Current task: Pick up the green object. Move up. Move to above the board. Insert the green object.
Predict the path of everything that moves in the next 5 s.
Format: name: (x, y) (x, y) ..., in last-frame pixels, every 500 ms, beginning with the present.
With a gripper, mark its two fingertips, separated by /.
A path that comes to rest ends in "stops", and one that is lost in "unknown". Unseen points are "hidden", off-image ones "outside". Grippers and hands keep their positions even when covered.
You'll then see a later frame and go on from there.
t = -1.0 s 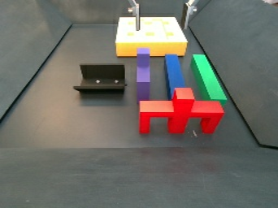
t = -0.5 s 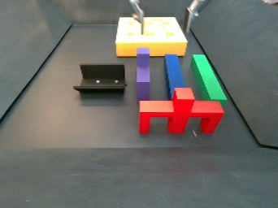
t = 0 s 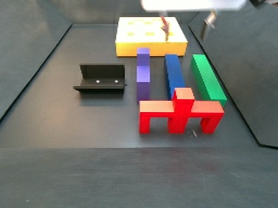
green bar block: (208, 81) (208, 81) (208, 81) (208, 81) (208, 82) (209, 82) (211, 77) (214, 70) (224, 45) (244, 2) hidden
gripper: (165, 38)/(199, 37) (178, 57)/(209, 57) (188, 69)/(219, 68) (189, 74)/(220, 74) (197, 79)/(211, 78) (198, 80)/(211, 80) (200, 80)/(214, 80) (199, 75)/(213, 75) (205, 48)/(221, 48) outside outside

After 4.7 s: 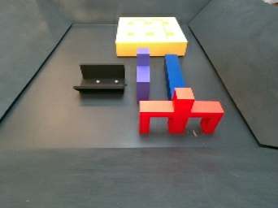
green bar block: hidden hidden hidden hidden hidden (169, 2) (163, 8) (160, 16) (158, 24) (159, 24) (160, 25)
gripper: outside outside outside outside outside outside (154, 6)/(164, 7) (153, 15)/(163, 15) (151, 22)/(161, 23) (151, 22)/(161, 22) (154, 23)/(163, 23)

